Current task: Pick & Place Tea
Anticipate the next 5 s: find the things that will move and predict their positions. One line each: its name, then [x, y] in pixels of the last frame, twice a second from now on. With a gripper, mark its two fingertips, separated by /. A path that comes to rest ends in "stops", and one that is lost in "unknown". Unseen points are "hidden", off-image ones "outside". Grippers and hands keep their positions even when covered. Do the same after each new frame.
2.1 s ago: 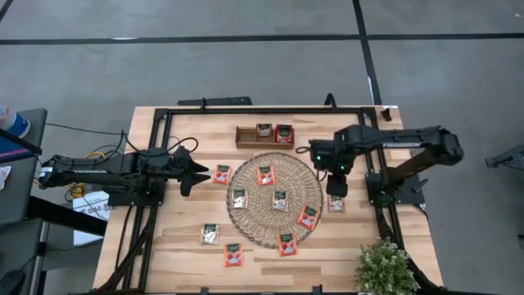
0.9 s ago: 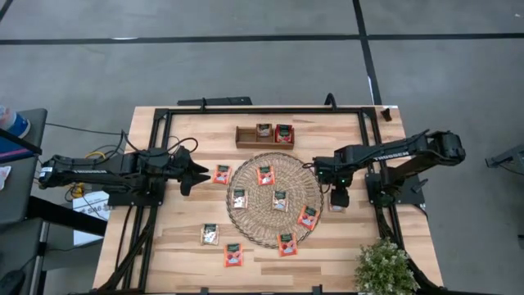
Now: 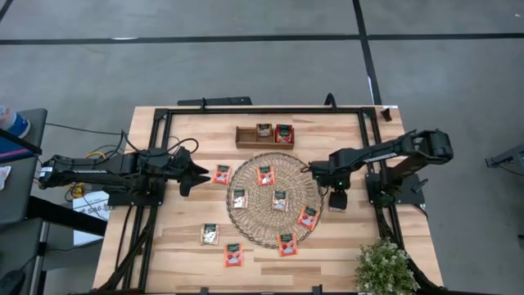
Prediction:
robot's left gripper: [209, 172]/[211, 178] [210, 171]/[211, 178] [210, 171]/[211, 178] [210, 171]/[211, 177] [214, 163]/[213, 169] [220, 165]/[220, 170] stops
robot's right gripper: [337, 200]/[338, 191] [338, 200]/[340, 191] [339, 196]/[339, 193] [334, 190]/[334, 190] [325, 162]/[325, 162] [304, 138]/[304, 138] [270, 127]/[270, 127] [268, 125]/[268, 125] stops

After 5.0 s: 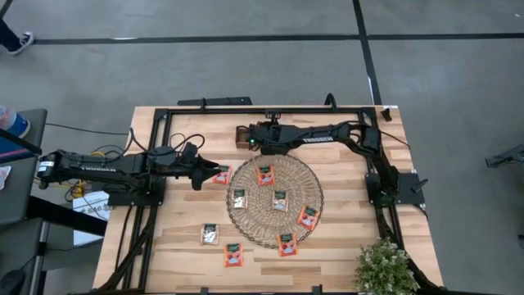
robot's left gripper: [220, 165]/[222, 170] [220, 165]/[222, 170] [220, 165]/[222, 170] [220, 166]/[222, 172] [220, 166]/[222, 172] [220, 166]/[222, 172] [220, 166]/[222, 172] [220, 172]/[221, 177] [218, 175]/[219, 181] stops
robot's right gripper: [267, 124]/[267, 124] [266, 124]/[266, 123] [266, 125]/[266, 122] [267, 124]/[267, 121] [269, 125]/[269, 122] [268, 127]/[268, 122] [275, 111]/[274, 103] [285, 172]/[284, 164] [280, 190]/[278, 183] [284, 193]/[283, 187] [293, 192]/[293, 186]

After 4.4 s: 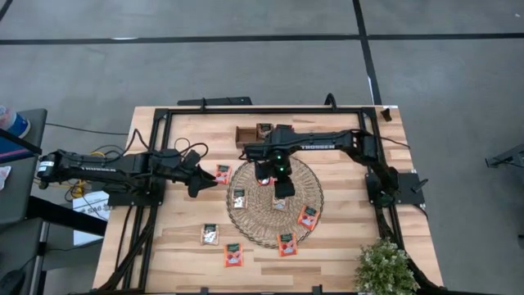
robot's right gripper: [283, 191]/[282, 185] [297, 192]/[296, 186] [285, 198]/[285, 193] [282, 198]/[282, 192] [282, 200]/[282, 194] [283, 199]/[283, 194] [284, 199]/[284, 199] [283, 200]/[283, 196] [284, 198]/[283, 191] stops

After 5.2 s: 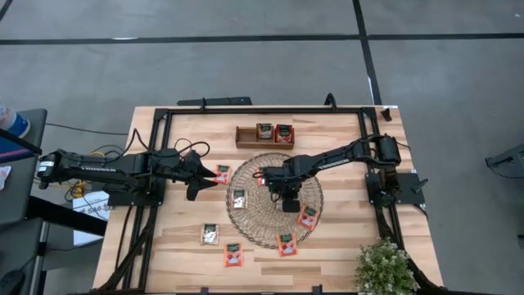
robot's right gripper: [287, 197]/[287, 195] [288, 197]/[288, 197] [287, 189]/[287, 189] [281, 166]/[281, 166] [266, 134]/[266, 134] [269, 123]/[269, 123] stops

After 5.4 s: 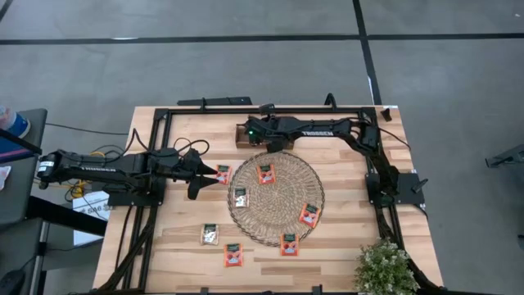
robot's left gripper: [218, 173]/[219, 180] [218, 173]/[219, 180] [218, 175]/[219, 181] [225, 171]/[226, 176] [239, 179]/[243, 185] [246, 184]/[249, 192] [241, 181]/[244, 189] [241, 184]/[242, 193] [242, 184]/[243, 193] [241, 186]/[242, 194] [242, 188]/[242, 192]
robot's right gripper: [267, 125]/[267, 122] [265, 120]/[264, 117] [295, 141]/[295, 136] [307, 159]/[307, 155] [314, 163]/[314, 160] [324, 165]/[323, 162] [327, 172]/[326, 168] stops

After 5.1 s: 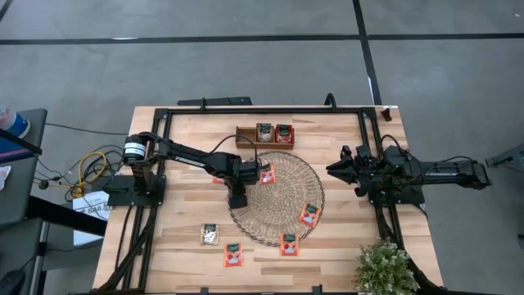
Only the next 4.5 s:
beige tea bag: [241, 197] hidden hidden hidden hidden hidden [264, 131] stops
robot's left gripper: [242, 189]/[243, 192] [247, 188]/[247, 189] [250, 177]/[250, 177] [262, 147]/[262, 147] [263, 130]/[263, 130] [265, 128]/[265, 128] [266, 128]/[266, 128] [266, 132]/[266, 132] stops

